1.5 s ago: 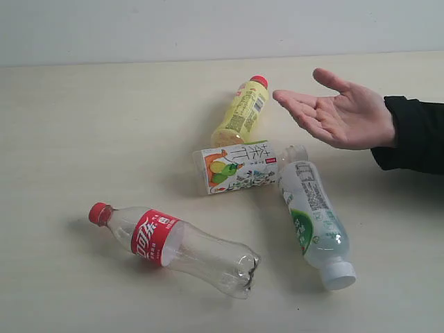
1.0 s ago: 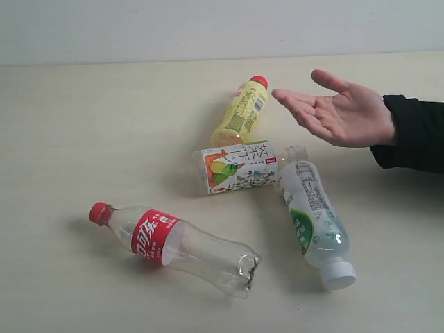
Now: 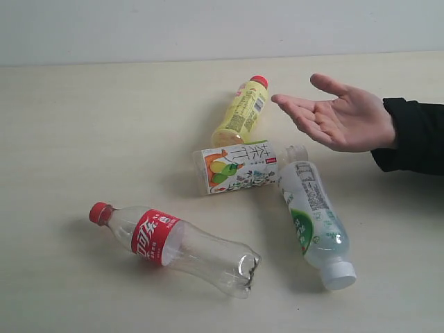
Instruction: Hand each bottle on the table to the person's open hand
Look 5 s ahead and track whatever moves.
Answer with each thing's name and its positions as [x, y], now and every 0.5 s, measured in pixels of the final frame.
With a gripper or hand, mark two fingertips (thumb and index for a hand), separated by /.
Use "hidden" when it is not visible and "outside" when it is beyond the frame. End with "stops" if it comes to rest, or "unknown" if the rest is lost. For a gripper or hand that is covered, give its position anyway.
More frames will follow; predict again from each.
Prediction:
clear cola bottle with red label: [178, 248] [178, 248] [178, 248] [178, 248] [178, 248] [180, 244] [181, 210] [225, 161] [387, 86] [343, 111] [343, 112]
person's hand: [313, 78]/[272, 99] [313, 80]/[272, 100] [312, 82]/[272, 102] [312, 83]/[272, 105] [312, 83]/[272, 105] [312, 83]/[272, 106] [312, 83]/[272, 107] [312, 84]/[272, 108] [312, 84]/[272, 108] [315, 83]/[273, 105] [317, 83]/[274, 104]
robot's right gripper: outside [348, 182]/[349, 181] [235, 257]/[254, 228] [205, 259]/[229, 219] [186, 287]/[205, 236] [197, 296]/[215, 248] [198, 286]/[213, 255] [214, 202]/[246, 172] [374, 131]/[415, 121] [321, 150]/[353, 140] [322, 153]/[354, 145]

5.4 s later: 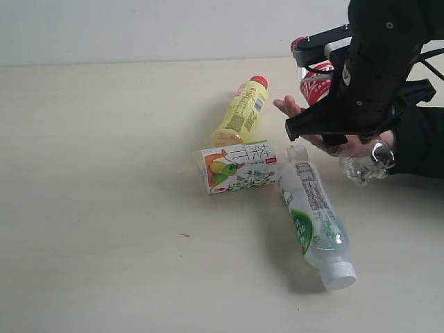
clear cola bottle with red label: [343, 112] [343, 113] [341, 124] [344, 122] [351, 112] hidden hidden hidden hidden hidden hidden
person's hand: [319, 83]/[275, 103] [319, 84]/[275, 105] [319, 87]/[274, 107] [323, 84]/[275, 104] [332, 77]/[284, 87] outside outside outside outside outside outside
robot's right gripper: [327, 150]/[360, 140] [327, 150]/[360, 141] [320, 152]/[368, 138] [323, 149]/[375, 131] [358, 88]/[420, 65] outside outside outside outside stops

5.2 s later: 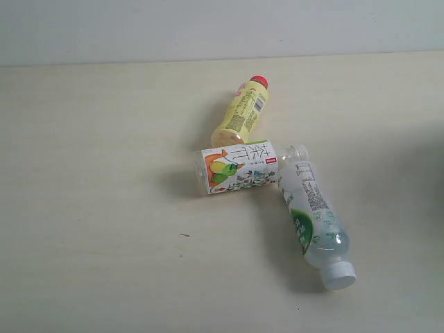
white-capped bottle with white and green label: [316, 223] [316, 223] [316, 223] [316, 223] [316, 223] [316, 223] [316, 223] [317, 223] [330, 234] [341, 210] [346, 158]
robot's right gripper: outside outside outside outside outside [320, 170]/[320, 170] [305, 217]/[353, 206] [288, 223]/[335, 214] [300, 239]/[342, 232] [321, 247]/[368, 237] [378, 158]/[434, 144]

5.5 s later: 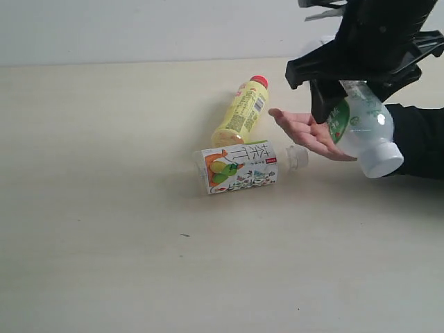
white-capped bottle with white and green label: [350, 106] [357, 124] [350, 136] [347, 139] [345, 141] [342, 144] [362, 141] [440, 135] hidden hidden hidden
person's hand: [321, 87]/[270, 112] [325, 91]/[274, 110] [330, 92]/[286, 99] [334, 93]/[287, 109] [339, 95]/[288, 118] [343, 97]/[289, 128] [363, 102]/[304, 129] [432, 119]/[365, 131] outside [395, 16]/[373, 20] [322, 60]/[292, 73]
robot's right gripper: [318, 118]/[365, 107] [329, 142]/[372, 128] [325, 150]/[367, 136] [317, 150]/[368, 133] [312, 146]/[368, 128] [312, 146]/[367, 128] [317, 127]/[374, 107] outside outside outside outside

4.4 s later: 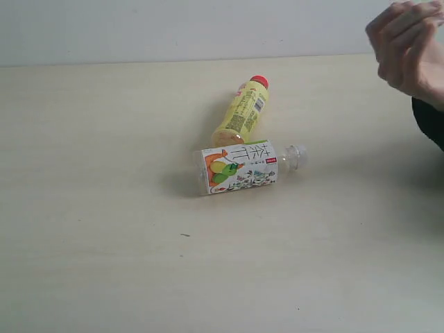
person's hand: [413, 6]/[393, 7] [323, 58]/[293, 71] [316, 68]/[284, 84] [314, 71]/[281, 86] [312, 76]/[280, 89] [311, 77]/[278, 91] [311, 78]/[278, 91] [310, 79]/[279, 92] [311, 77]/[280, 90] [310, 78]/[280, 91] [309, 80]/[277, 95]
robot's left gripper: outside outside outside outside outside outside outside outside outside outside [31, 117]/[32, 117]

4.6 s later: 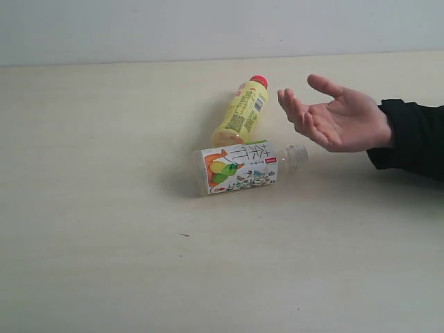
person's hand: [310, 78]/[280, 92] [309, 80]/[276, 96] [308, 82]/[273, 99] [307, 84]/[271, 103] [308, 86]/[273, 104] [308, 86]/[277, 107] [308, 87]/[278, 109] [308, 88]/[278, 111] stops
robot's left gripper: outside [81, 106]/[82, 106] [221, 128]/[221, 128] [242, 135]/[250, 159] [244, 138]/[255, 172] [257, 138]/[268, 180] [258, 143]/[269, 184] [259, 148]/[270, 188] [252, 154]/[264, 200] [253, 160]/[262, 195] [253, 160]/[262, 195]

